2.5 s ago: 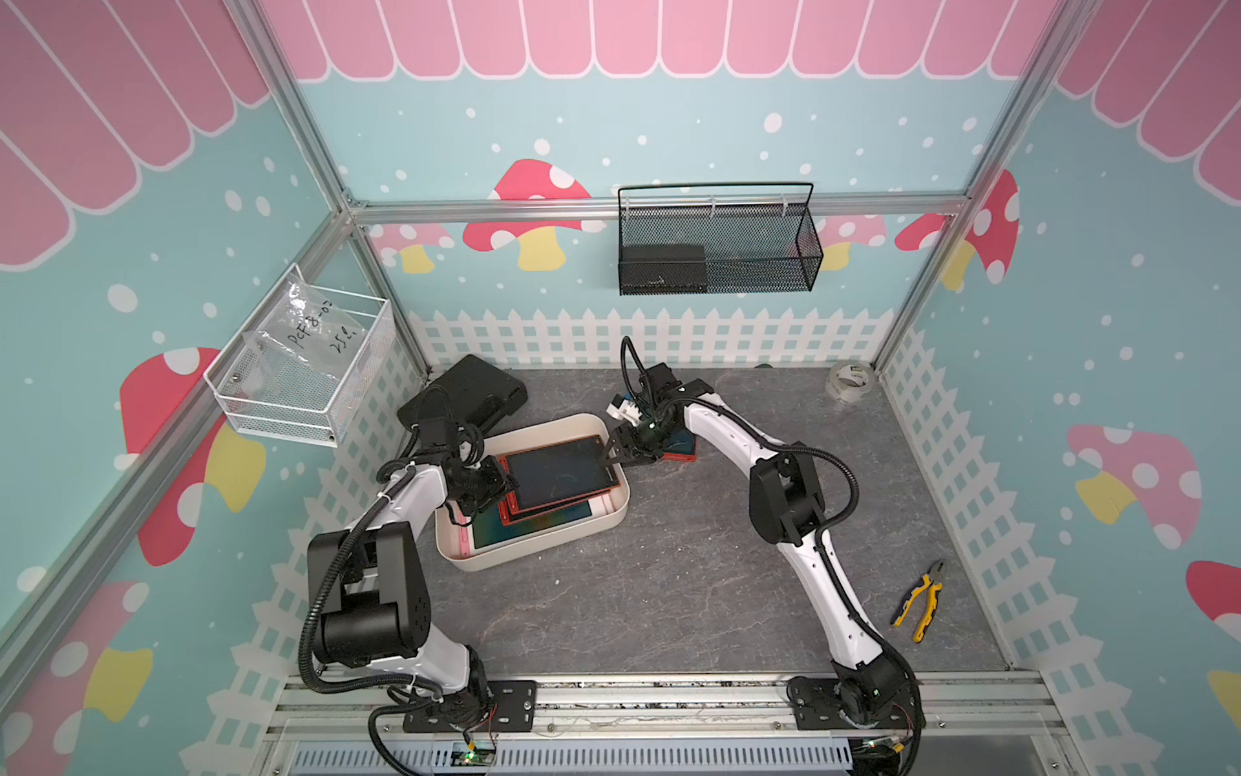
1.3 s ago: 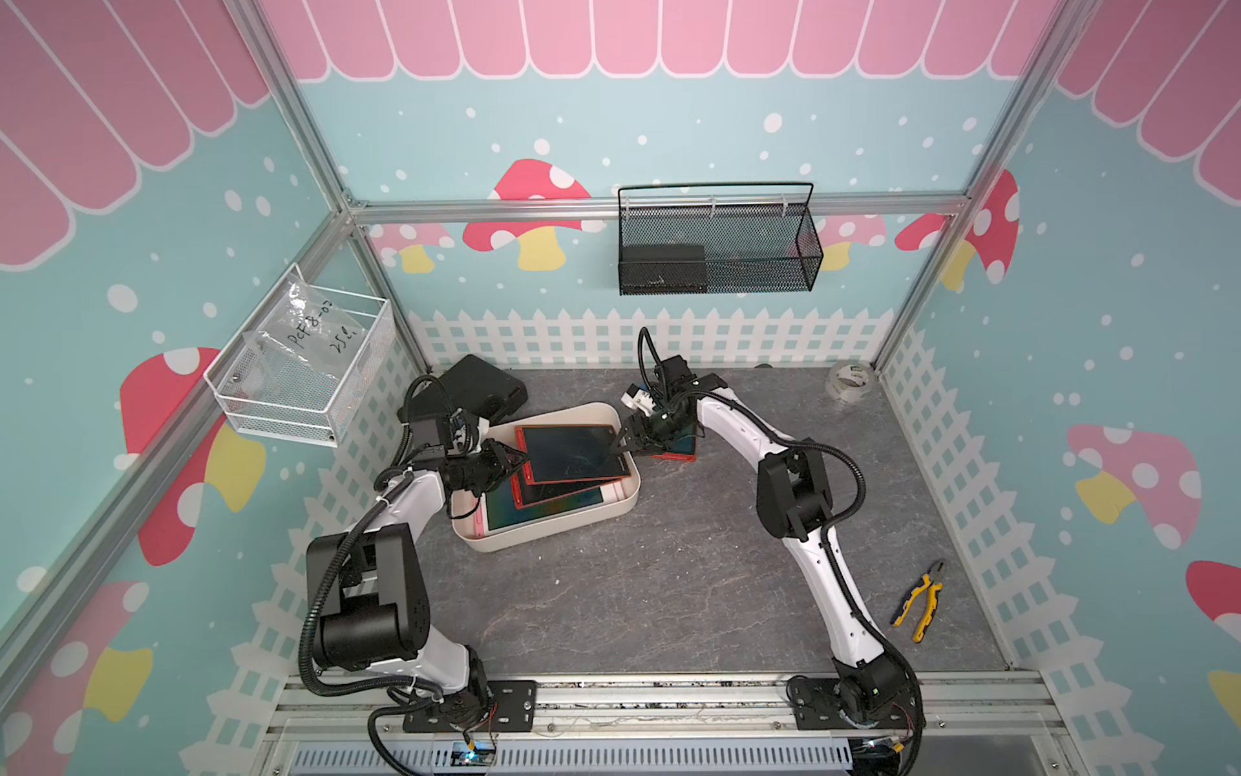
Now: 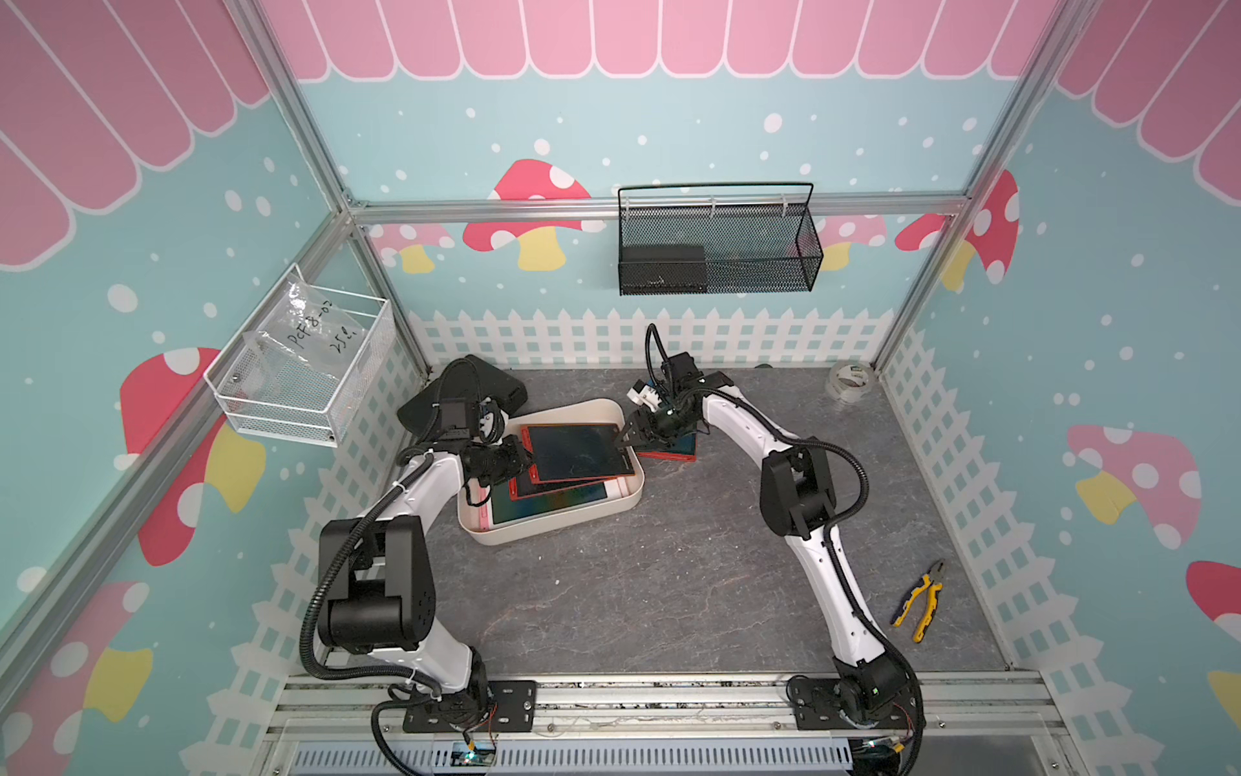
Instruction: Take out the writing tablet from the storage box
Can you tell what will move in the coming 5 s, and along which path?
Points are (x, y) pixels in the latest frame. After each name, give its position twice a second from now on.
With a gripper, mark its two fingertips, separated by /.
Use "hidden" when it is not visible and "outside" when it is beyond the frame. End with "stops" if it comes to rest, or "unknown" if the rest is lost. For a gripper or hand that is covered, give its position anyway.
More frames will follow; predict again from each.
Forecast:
white storage box: (551, 471) (551, 471) (552, 471) (553, 472) (545, 475) (536, 478) (530, 480) stops
red tablet with dark screen: (578, 452) (576, 453) (577, 453) (581, 445) (579, 436) (572, 439) (560, 440) (538, 424) (540, 391) (569, 380) (584, 378)
red tablet with dark screen: (560, 464) (560, 464) (561, 464) (562, 464) (554, 466) (544, 469) (538, 469) stops
pink writing tablet: (551, 485) (551, 485) (552, 485) (554, 486) (547, 489) (538, 492) (531, 493) stops
robot's left gripper: (531, 463)/(537, 460) (532, 462)/(539, 460) (531, 468)/(538, 467) (540, 454)/(546, 452) (571, 442)/(576, 440) (565, 448)/(569, 446) (550, 457)/(551, 456) (525, 448)/(526, 448) (526, 402)/(526, 401) (568, 394)/(568, 393) (583, 394)/(583, 394)
robot's right gripper: (614, 445)/(629, 450) (612, 440)/(626, 446) (611, 434)/(624, 441) (612, 429)/(625, 436) (601, 437)/(614, 444) (601, 437)/(613, 444) (599, 439)/(610, 446) (601, 428)/(613, 435) (613, 417)/(623, 429) (612, 409)/(618, 423) (616, 395)/(620, 408)

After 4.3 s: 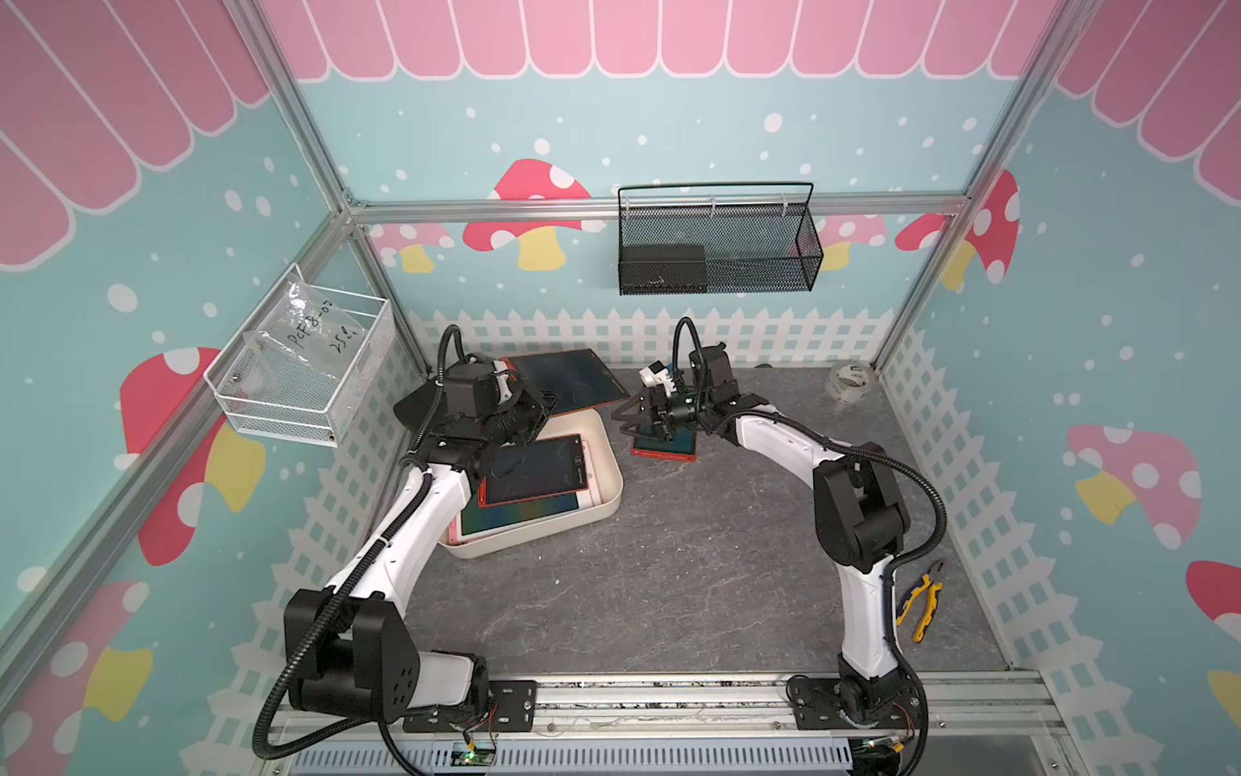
red tablet with dark screen: (564, 380) (579, 379) (586, 378) (587, 377) (586, 374) (598, 372) (604, 366) (617, 365) (635, 380) (677, 385) (734, 401)
robot's left gripper: (558, 396)/(558, 396) (581, 396)/(581, 395) (585, 392)/(585, 392) (587, 395)/(588, 394) (585, 391)/(586, 389) (596, 389)/(597, 388) (604, 389)/(605, 388) (617, 398)/(619, 390) (624, 417)/(630, 403) (611, 424)/(618, 410) (581, 424)/(590, 412)
robot's right gripper: (613, 416)/(620, 430) (616, 395)/(620, 407) (617, 397)/(620, 409) (619, 391)/(621, 404) (619, 391)/(620, 402) (624, 389)/(626, 400) (628, 380)/(629, 387) (635, 375)/(635, 378) (653, 383)/(653, 386) (697, 385)/(698, 386) (753, 407)/(754, 408)

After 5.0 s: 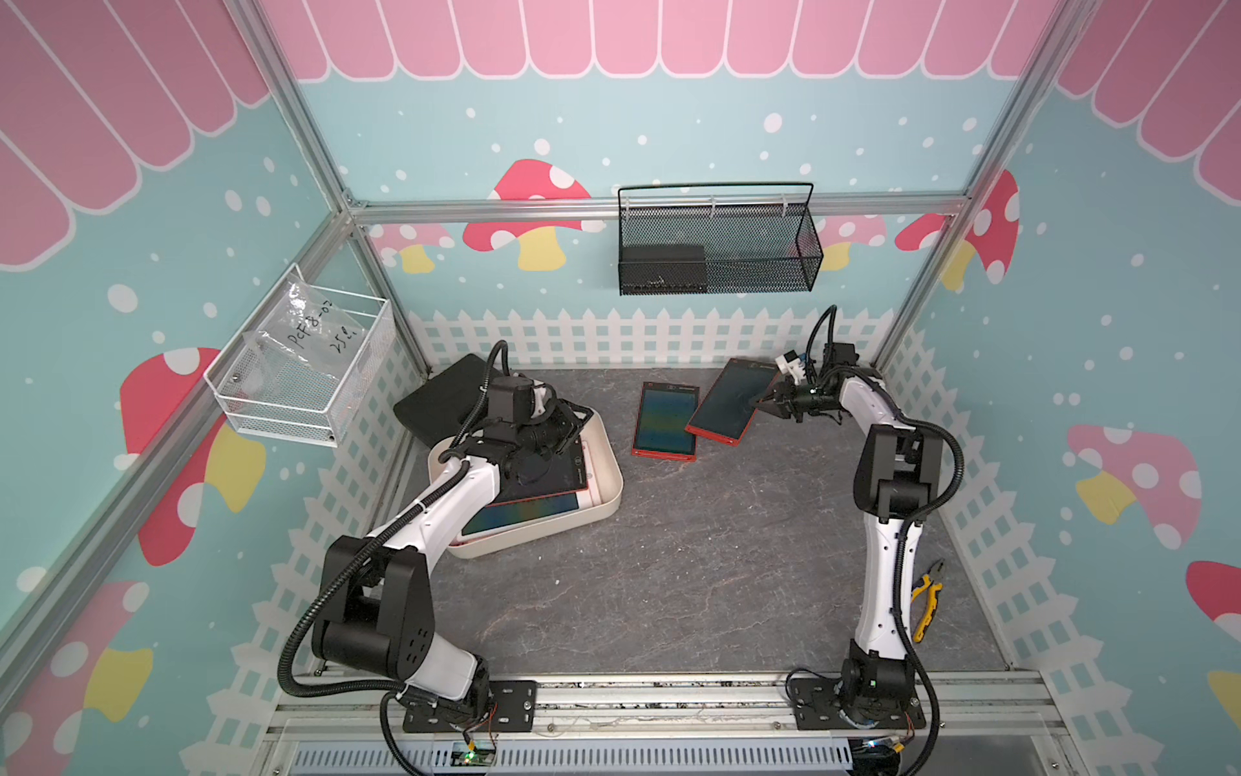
red tablet with dark screen: (733, 400) (749, 417) (758, 425) (758, 426) (754, 426) (749, 424) (735, 421) (733, 421) (721, 421) stops
robot's left gripper: (582, 425)/(592, 413) (585, 417)/(595, 405) (594, 416)/(602, 405) (591, 416)/(599, 405) (588, 417)/(595, 406) (580, 425)/(587, 413) (578, 436)/(586, 425) (558, 436)/(566, 424) (521, 439)/(530, 426) (504, 473)/(515, 458) (471, 500)/(484, 485)
robot's right gripper: (750, 404)/(751, 405) (766, 424)/(767, 426) (780, 431)/(781, 433) (779, 435)/(787, 445) (782, 415)/(793, 428) (775, 400)/(787, 411) (754, 398)/(767, 404) (749, 401)/(761, 407) (731, 409)/(745, 415) (742, 396)/(765, 403) (665, 415)/(684, 418)

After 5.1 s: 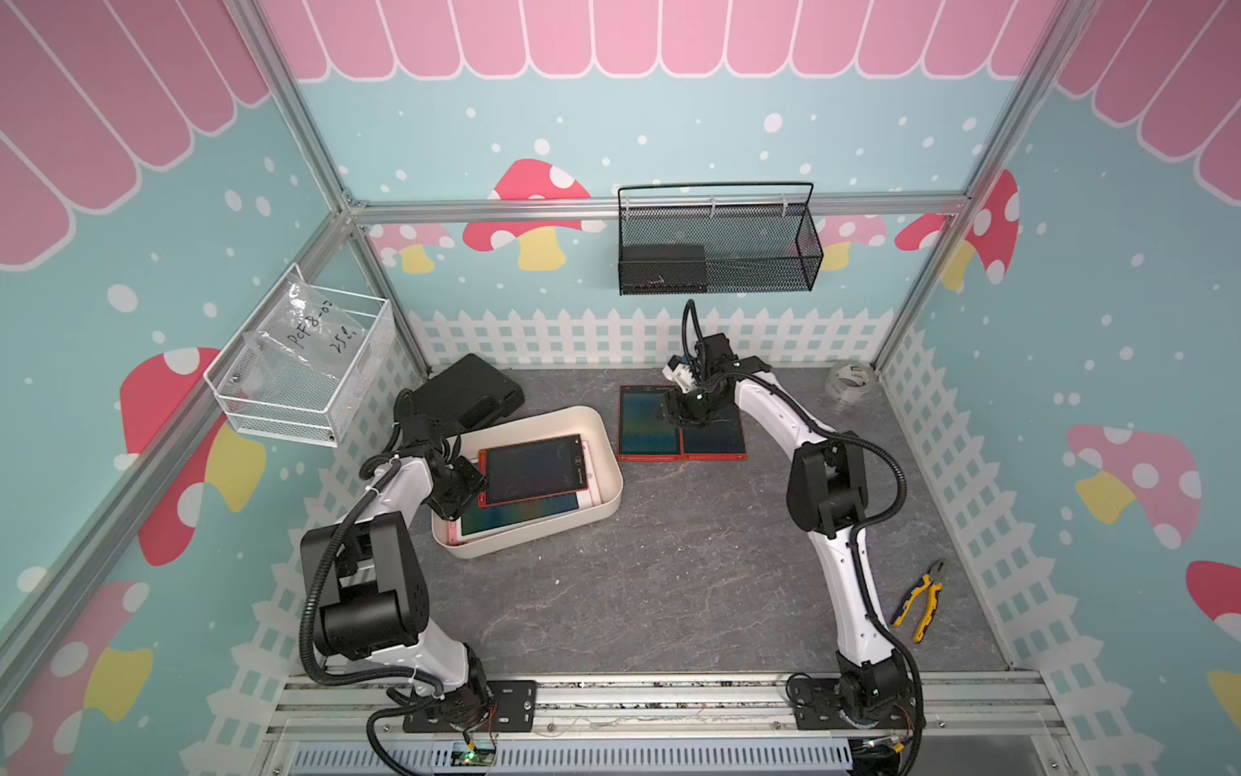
red tablet with dark screen: (533, 469) (533, 469) (533, 469) (535, 469) (549, 466) (551, 469) (550, 470) (549, 471) (549, 470) (555, 463) (561, 459)
robot's left gripper: (472, 503)/(485, 487) (470, 501)/(484, 487) (470, 497)/(485, 483) (480, 502)/(495, 489) (500, 499)/(514, 486) (511, 487)/(523, 474) (503, 497)/(515, 484) (490, 512)/(505, 499) (501, 510)/(516, 498) (509, 502)/(521, 491) (518, 493)/(528, 483)
robot's right gripper: (651, 422)/(670, 424) (620, 434)/(636, 436) (609, 447)/(625, 449) (601, 453)/(616, 455) (599, 458)/(612, 460) (599, 458)/(610, 460) (597, 460)/(608, 462) (596, 460)/(608, 462) (597, 460)/(608, 462) (602, 460)/(612, 462) (609, 454)/(619, 456)

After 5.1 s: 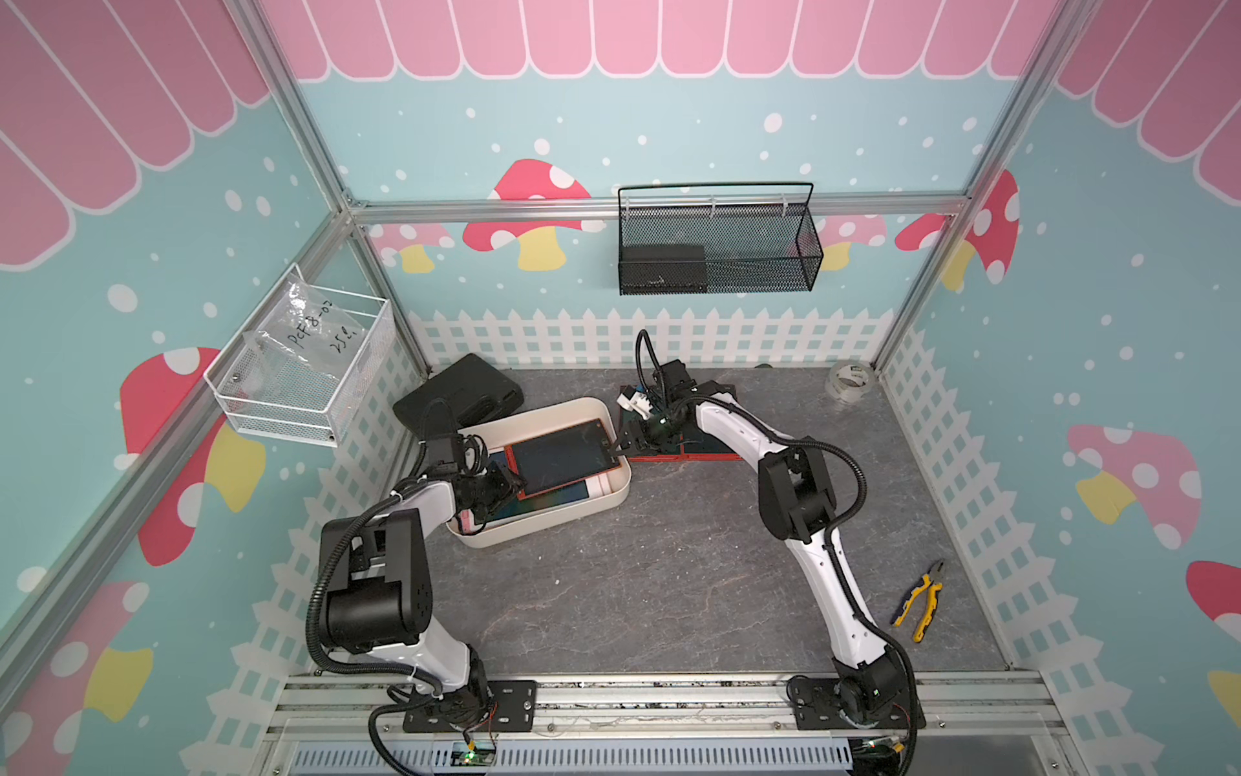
white storage box: (537, 471) (538, 468) (539, 464) (532, 455) (513, 466) stops
red tablet with dark screen: (562, 458) (564, 453) (566, 449) (571, 433) (557, 437) (551, 442) (547, 442) (548, 433) (553, 418) (565, 407) (588, 396)
robot's left gripper: (518, 491)/(528, 481) (520, 483)/(528, 474) (520, 473)/(527, 466) (524, 450)/(529, 444) (541, 447)/(546, 442) (537, 453)/(541, 448) (531, 456)/(531, 455) (507, 441)/(508, 440) (517, 424)/(517, 423) (560, 421)/(561, 420) (591, 406)/(592, 405)
robot's right gripper: (610, 454)/(620, 456) (612, 452)/(622, 454) (612, 452)/(622, 454) (613, 451)/(623, 453) (598, 457)/(607, 460) (595, 457)/(602, 460) (603, 451)/(610, 453) (619, 443)/(627, 446) (623, 419)/(632, 427) (628, 434)/(635, 443) (628, 427)/(633, 437)

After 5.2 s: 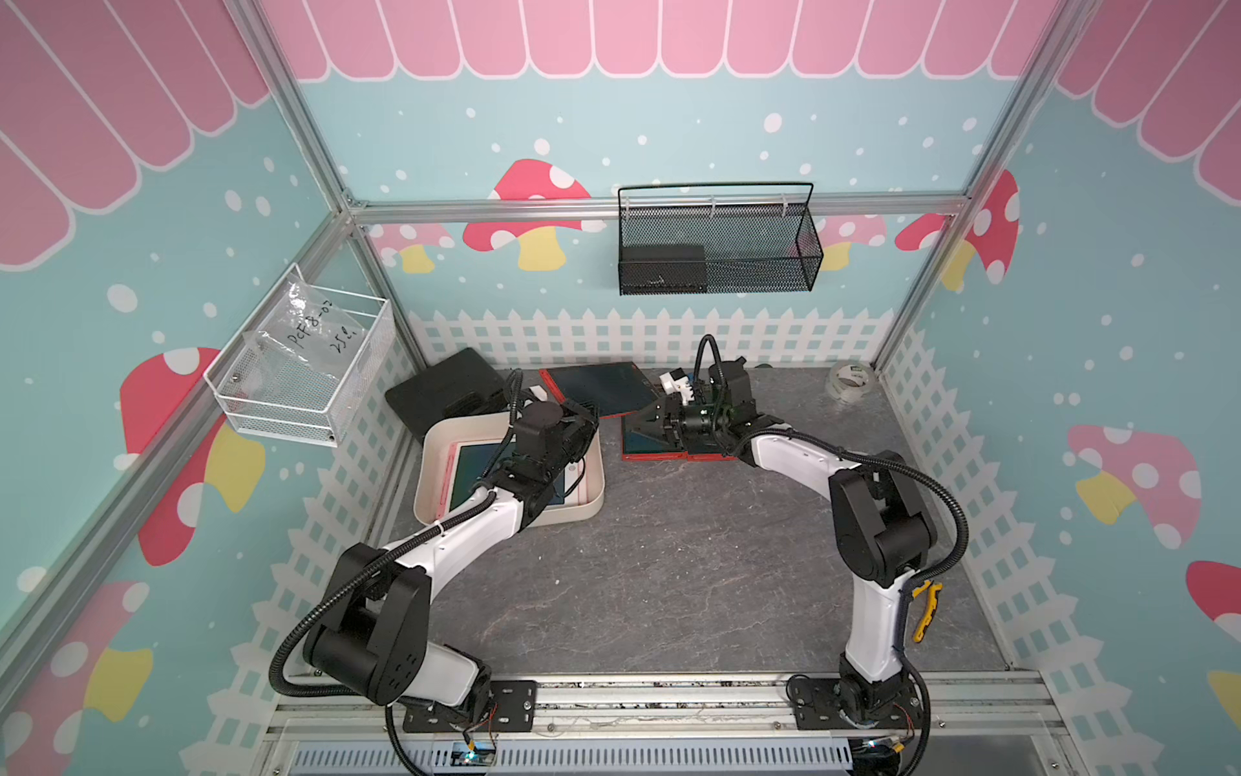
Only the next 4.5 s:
red tablet with dark screen: (597, 390) (599, 388) (601, 385) (603, 382) (618, 381) (632, 380) (660, 385) (687, 389) (718, 396) (752, 407)
robot's left gripper: (596, 405)/(597, 403) (598, 403)/(599, 402) (599, 402)/(599, 401) (607, 403)/(607, 401) (614, 403)/(615, 400) (627, 417)/(632, 403) (613, 431)/(618, 417) (579, 429)/(585, 416) (586, 411)/(596, 402) (645, 405)/(656, 400)
robot's right gripper: (628, 420)/(632, 429) (627, 408)/(629, 416) (626, 405)/(629, 414) (626, 398)/(628, 404) (629, 396)/(630, 401) (645, 390)/(645, 393) (677, 408)/(677, 410) (707, 395)/(708, 396) (742, 408)/(743, 409) (773, 420)/(774, 421)

